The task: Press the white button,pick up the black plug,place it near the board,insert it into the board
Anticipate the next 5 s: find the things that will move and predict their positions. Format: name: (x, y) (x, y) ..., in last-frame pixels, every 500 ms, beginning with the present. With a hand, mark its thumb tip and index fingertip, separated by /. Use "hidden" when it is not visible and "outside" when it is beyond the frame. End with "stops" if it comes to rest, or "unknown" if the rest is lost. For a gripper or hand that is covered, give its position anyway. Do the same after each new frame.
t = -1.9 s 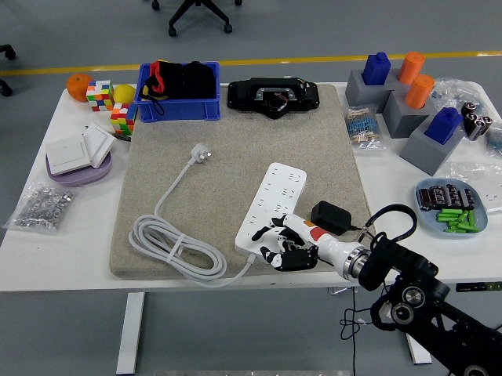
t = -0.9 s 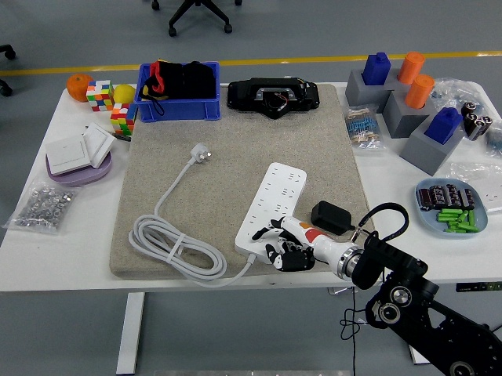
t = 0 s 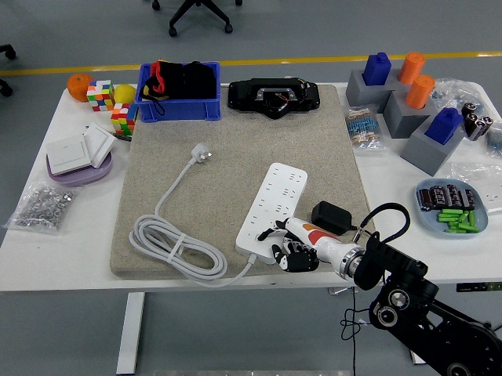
black power adapter plug: (331, 218) (331, 218) (331, 218) (331, 218) (331, 218) (331, 217) (330, 216) (326, 206) (312, 193) (296, 193) (289, 200)
black and white robot hand: (274, 247)/(259, 239) (275, 210)/(259, 202) (289, 210)/(284, 182) (301, 222)/(312, 177) (313, 229)/(324, 183) (321, 231)/(326, 192) (325, 228)/(327, 200) (322, 219)/(326, 193) (308, 206)/(314, 182) (293, 207)/(299, 181) (287, 213)/(294, 188)
human hand on the right: outside outside outside outside outside outside outside outside (148, 13)/(161, 19) (219, 71)/(250, 80) (263, 171)/(314, 172)

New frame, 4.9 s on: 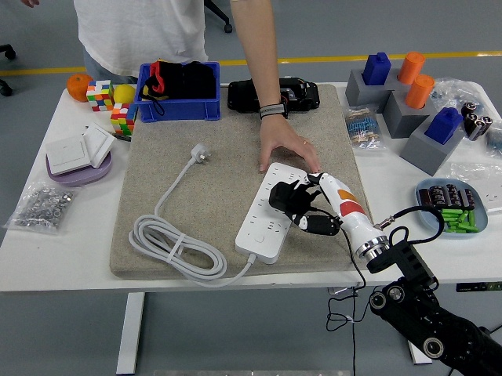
black and white robot hand: (287, 212)/(295, 186) (285, 216)/(293, 191) (288, 215)/(296, 190) (289, 217)/(297, 192) (289, 218)/(297, 193) (290, 218)/(298, 194) (290, 218)/(298, 193) (291, 220)/(299, 195) stops
human hand on the left: (38, 3)/(32, 6) (56, 6)/(49, 14) (58, 12)/(52, 16) (59, 12)/(53, 16) (59, 13)/(54, 17) (71, 34)/(67, 39) (155, 133)/(159, 152) (247, 209)/(253, 232) stops
human hand on the right: (263, 169)/(315, 171) (263, 177)/(310, 175) (262, 177)/(311, 176) (262, 178)/(311, 178) (262, 178)/(311, 178) (266, 150)/(309, 154) (270, 50)/(290, 61) (228, 82)/(247, 83) (225, 83)/(242, 83) stops

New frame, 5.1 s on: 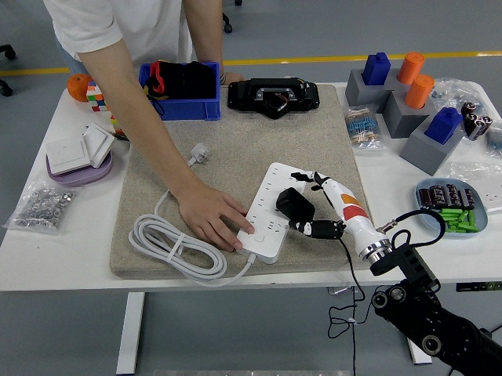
black and white robot hand: (289, 223)/(292, 175) (288, 218)/(294, 167) (285, 218)/(293, 182) (285, 223)/(288, 197) (282, 222)/(289, 196) (275, 221)/(280, 195) (267, 221)/(270, 196) (263, 217)/(265, 193) (263, 211)/(264, 187) (278, 169)/(282, 142) (381, 156)/(393, 133)
human hand on the left: (248, 211)/(253, 232) (247, 211)/(253, 232) (247, 211)/(253, 232) (247, 212)/(253, 232) (246, 212)/(253, 232) (246, 214)/(251, 232) (245, 216)/(247, 236) (245, 217)/(244, 239) (245, 217)/(243, 239) (206, 154)/(207, 180) outside
human hand on the right: (226, 83)/(242, 83) (226, 83)/(242, 83) (226, 83)/(242, 83) (226, 83)/(242, 83) (226, 83)/(242, 83) (226, 83)/(242, 83) (226, 83)/(242, 83) (226, 83)/(242, 83) (226, 83)/(242, 83) (226, 83)/(242, 83) (206, 62)/(222, 70)

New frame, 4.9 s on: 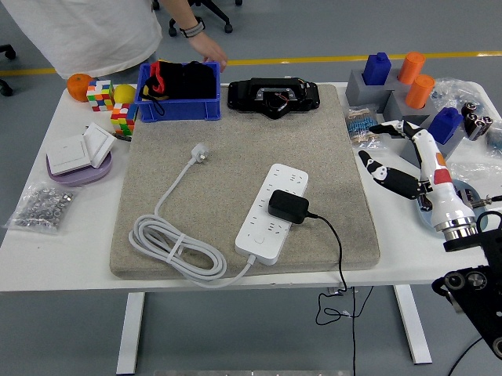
black and white robot hand: (360, 153)/(369, 129) (463, 170)/(486, 146) (499, 170)/(500, 146) outside outside outside outside outside outside outside outside

